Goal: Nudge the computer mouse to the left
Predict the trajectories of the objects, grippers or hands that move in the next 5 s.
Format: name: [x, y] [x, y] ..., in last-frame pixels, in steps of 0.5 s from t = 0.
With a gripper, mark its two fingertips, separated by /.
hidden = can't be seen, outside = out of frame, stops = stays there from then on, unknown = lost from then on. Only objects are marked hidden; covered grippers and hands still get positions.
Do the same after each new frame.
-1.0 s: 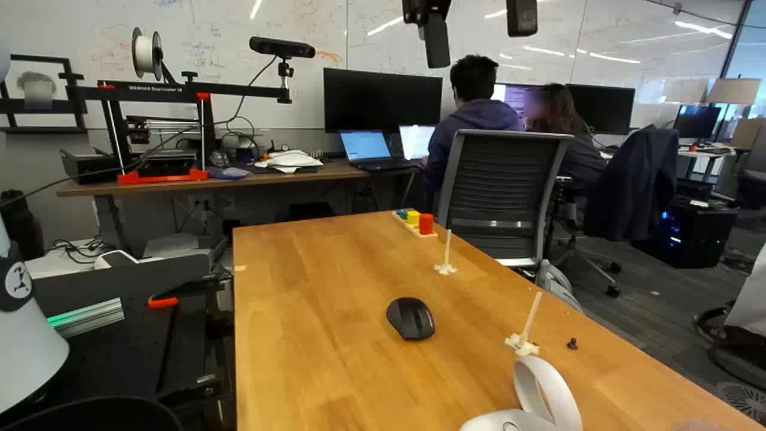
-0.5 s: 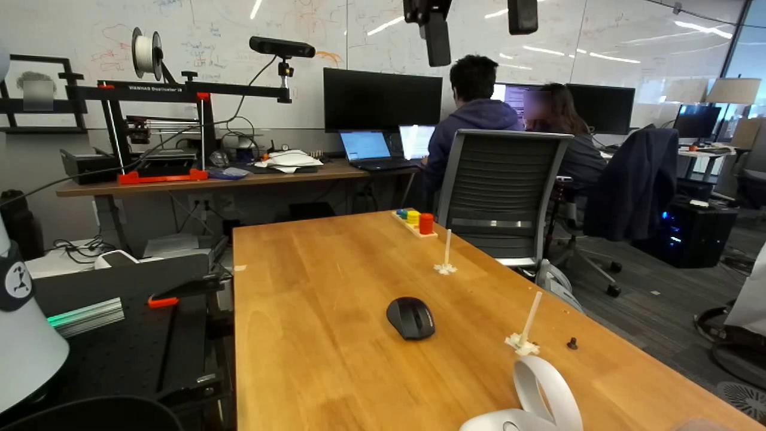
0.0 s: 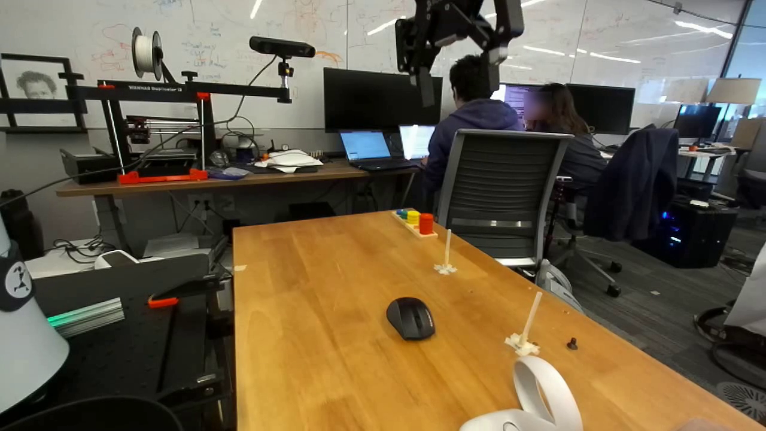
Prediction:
gripper: [492, 92]/[431, 106] [462, 173]/[437, 173] [441, 223]/[440, 223] [434, 266]/[432, 265] [444, 294]/[441, 293] [441, 308]/[439, 308] [436, 317]/[434, 316] [433, 318]/[431, 317] [430, 317]/[428, 316] [425, 316]/[423, 314] [419, 314]/[418, 312]

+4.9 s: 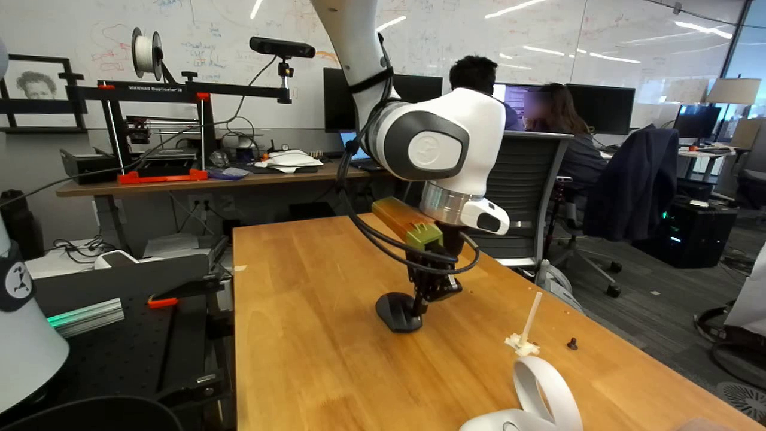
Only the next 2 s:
gripper: [419, 313]/[418, 312] [434, 294]/[433, 293] [469, 230]/[467, 229] [487, 170]/[484, 170] [493, 128]/[483, 129]

